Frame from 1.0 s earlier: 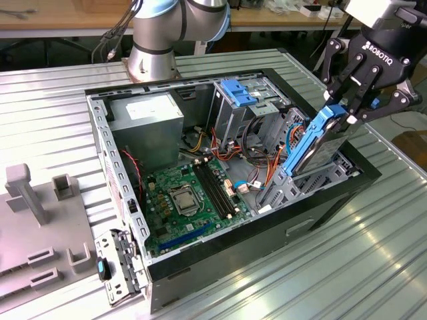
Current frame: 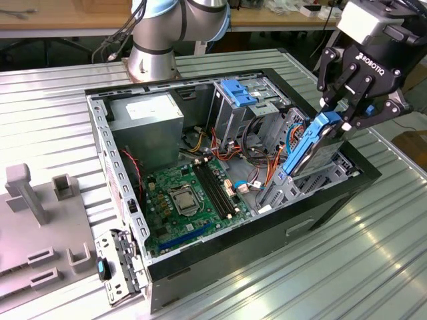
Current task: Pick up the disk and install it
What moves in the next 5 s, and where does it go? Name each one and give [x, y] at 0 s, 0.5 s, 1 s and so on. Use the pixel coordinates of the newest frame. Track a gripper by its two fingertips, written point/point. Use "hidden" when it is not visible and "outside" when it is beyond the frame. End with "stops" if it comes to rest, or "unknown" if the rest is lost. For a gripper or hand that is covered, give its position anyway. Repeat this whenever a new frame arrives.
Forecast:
hard disk in blue caddy: [324, 142] [322, 144] [321, 146] [319, 148] [318, 151] [316, 153] [314, 156] [312, 158] [310, 160] [308, 163] [306, 165]
gripper: [322, 120]/[334, 132] [322, 120]/[334, 133] [321, 123]/[332, 135] [317, 128]/[329, 140] [315, 131]/[326, 143] [313, 134]/[324, 146] [312, 136]/[322, 148] [309, 140]/[320, 152] [308, 142]/[318, 154] [306, 145]/[316, 157] [304, 148]/[314, 160]

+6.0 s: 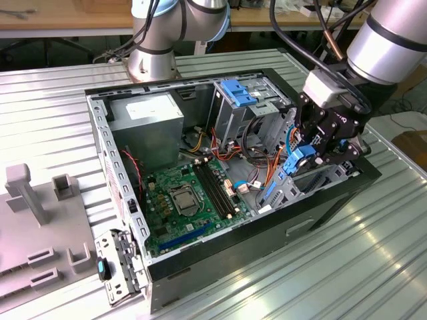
hard disk in blue caddy: [304, 169] [298, 176] [294, 181] stops
gripper: [302, 151]/[311, 163] [301, 150]/[313, 165] [300, 150]/[313, 165] [303, 153]/[310, 162] [306, 157]/[307, 158] [306, 157]/[306, 158] [306, 157]/[306, 158] [306, 157]/[306, 158] [310, 156]/[310, 156] [316, 154]/[316, 154] [320, 152]/[320, 153]

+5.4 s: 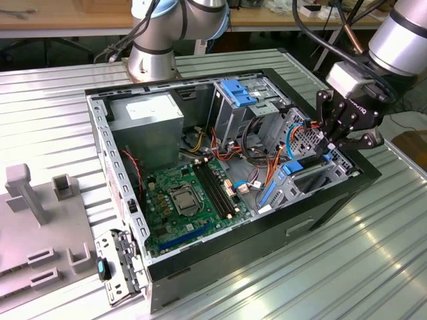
gripper: [323, 148]/[323, 148] [325, 145]/[325, 146] [327, 144]/[327, 144] [328, 142]/[328, 143] [329, 141]/[329, 141] [328, 140]/[329, 141] [328, 140]/[328, 140] [328, 140]/[328, 140] [327, 136]/[328, 136] [323, 130]/[324, 130] [323, 130]/[323, 130]

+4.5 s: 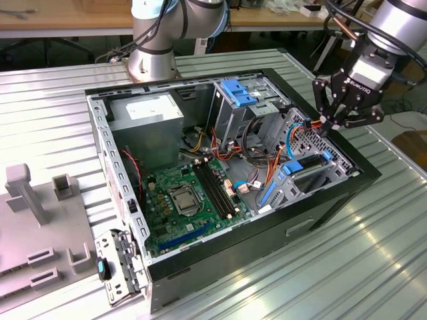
gripper: [323, 130]/[324, 130] [323, 130]/[323, 130] [323, 130]/[323, 130] [323, 130]/[323, 130] [324, 129]/[324, 130] [324, 129]/[324, 130] [324, 126]/[324, 126] [318, 120]/[319, 120] [318, 119]/[318, 119] [321, 118]/[321, 118] [322, 117]/[322, 117]

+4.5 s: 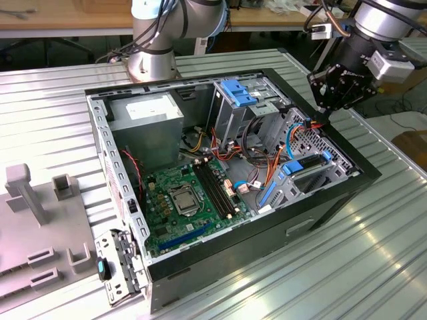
gripper: [321, 118]/[321, 118] [322, 117]/[322, 117] [323, 115]/[323, 115] [323, 114]/[323, 114] [324, 114]/[324, 114] [325, 113]/[325, 113] [325, 112]/[325, 112] [327, 114]/[328, 114] stops

